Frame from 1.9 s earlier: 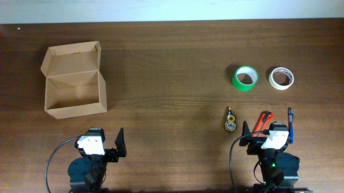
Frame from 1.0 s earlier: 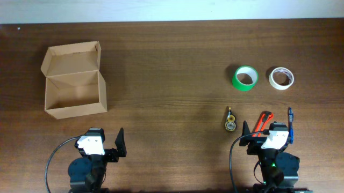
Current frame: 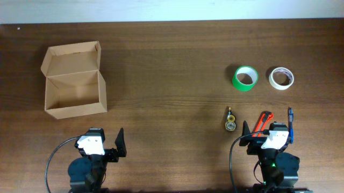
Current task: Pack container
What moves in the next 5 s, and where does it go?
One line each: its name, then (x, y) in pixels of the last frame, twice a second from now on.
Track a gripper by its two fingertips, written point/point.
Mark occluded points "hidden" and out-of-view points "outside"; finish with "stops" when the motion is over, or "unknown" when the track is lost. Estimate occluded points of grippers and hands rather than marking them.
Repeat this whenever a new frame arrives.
open cardboard box: (74, 80) (74, 80) (74, 80) (74, 80) (74, 80) (74, 80) (74, 80) (74, 80) (92, 56) (110, 31) (166, 56)
robot's left gripper: (94, 130)/(121, 129) (94, 130)/(121, 129) (93, 127)/(120, 127) (77, 116)/(108, 113) (68, 71)/(100, 67) (74, 74)/(103, 72) (91, 86)/(108, 85) (93, 94)/(106, 93) (104, 88)/(104, 88) (141, 50)/(141, 50) (189, 77)/(189, 77)
robot's right gripper: (246, 122)/(273, 123) (246, 122)/(273, 123) (246, 122)/(273, 123) (244, 122)/(271, 123) (244, 110)/(272, 111) (260, 76)/(290, 79) (293, 72)/(322, 83) (293, 72)/(322, 83) (293, 71)/(322, 83) (295, 72)/(324, 82) (295, 73)/(325, 83)

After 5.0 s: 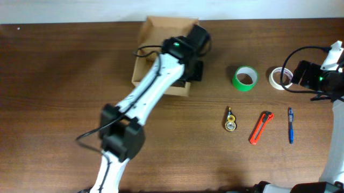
open cardboard box: (166, 56) (173, 51) (181, 60) (182, 65) (181, 70) stops
robot's left gripper: (189, 77)/(189, 77) (196, 71)/(196, 71) (206, 81)/(206, 81) (207, 84)/(207, 84) (199, 89)/(211, 90) (193, 70)/(220, 74) (100, 19)/(131, 12) (15, 50)/(43, 36) (19, 56)/(47, 44) stops
robot's right gripper: (295, 73)/(325, 83) (295, 72)/(325, 83) (295, 73)/(325, 83) (295, 73)/(324, 83) (295, 72)/(324, 83) (294, 72)/(324, 82) (294, 66)/(316, 75) (253, 50)/(273, 53) (232, 61)/(250, 61) (231, 68)/(249, 68) (235, 81)/(252, 82)

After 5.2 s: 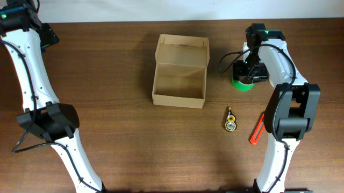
green tape roll: (245, 78) (245, 78) (246, 81) (248, 86) (261, 66) (230, 58) (199, 65) (184, 74) (175, 79) stops
robot's right gripper: (235, 81)/(252, 82) (231, 81)/(245, 82) (233, 82)/(242, 82) (237, 86)/(237, 86) (247, 65)/(247, 65) (213, 61)/(213, 61) (184, 71)/(185, 71) (171, 77)/(171, 77) (164, 84)/(164, 84) (163, 85)/(163, 85) (166, 83)/(166, 83)

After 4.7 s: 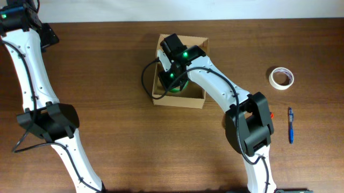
robot's right gripper: (165, 84)/(165, 84) (165, 86)/(165, 86) (160, 89)/(166, 87) (160, 88)/(167, 85) (171, 64)/(181, 60) (258, 51)/(272, 52) (283, 67)/(295, 72) (270, 78)/(279, 81) (268, 74)/(278, 77) (266, 78)/(277, 80) (270, 82)/(270, 82)

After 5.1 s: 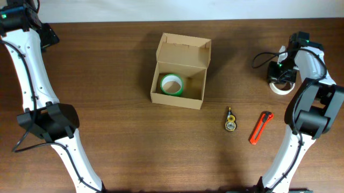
white tape roll: (282, 84) (264, 71) (231, 54) (196, 60) (175, 78) (171, 82) (171, 81) (171, 81) (171, 80) stops
robot's right gripper: (270, 82)/(270, 82) (253, 75)/(253, 75) (212, 44)/(212, 44) (178, 62)/(178, 61) (160, 84)/(160, 84) (161, 86)/(161, 86) (162, 86)/(162, 86) (160, 85)/(162, 84) (160, 85)/(166, 81) (171, 61)/(180, 56) (222, 44)/(233, 40)

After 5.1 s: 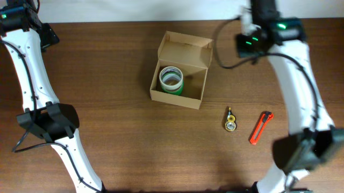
robot's right gripper: (239, 48)/(251, 46) (254, 103)/(266, 105) (228, 108)/(241, 113) (226, 119)/(240, 126) (229, 119)/(245, 124) (226, 119)/(241, 123) (225, 118)/(239, 123) (227, 121)/(240, 124) (228, 122)/(242, 125) (228, 119)/(240, 120) (227, 120)/(239, 121)

